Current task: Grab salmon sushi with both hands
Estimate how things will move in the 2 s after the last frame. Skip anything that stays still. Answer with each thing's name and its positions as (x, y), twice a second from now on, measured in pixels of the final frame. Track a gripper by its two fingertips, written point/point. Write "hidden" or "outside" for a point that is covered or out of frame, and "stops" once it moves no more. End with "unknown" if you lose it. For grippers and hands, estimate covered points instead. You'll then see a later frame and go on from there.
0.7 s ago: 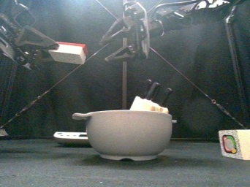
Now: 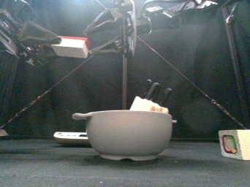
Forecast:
salmon sushi toy: (71, 47) (72, 49) (74, 50) stops
left gripper: (61, 40)/(59, 53) (64, 42)/(61, 54) (65, 43)/(62, 55) stops
right gripper: (84, 33)/(89, 52) (79, 35)/(87, 53) (75, 36)/(85, 53) (75, 39)/(84, 53) (77, 42)/(84, 52)

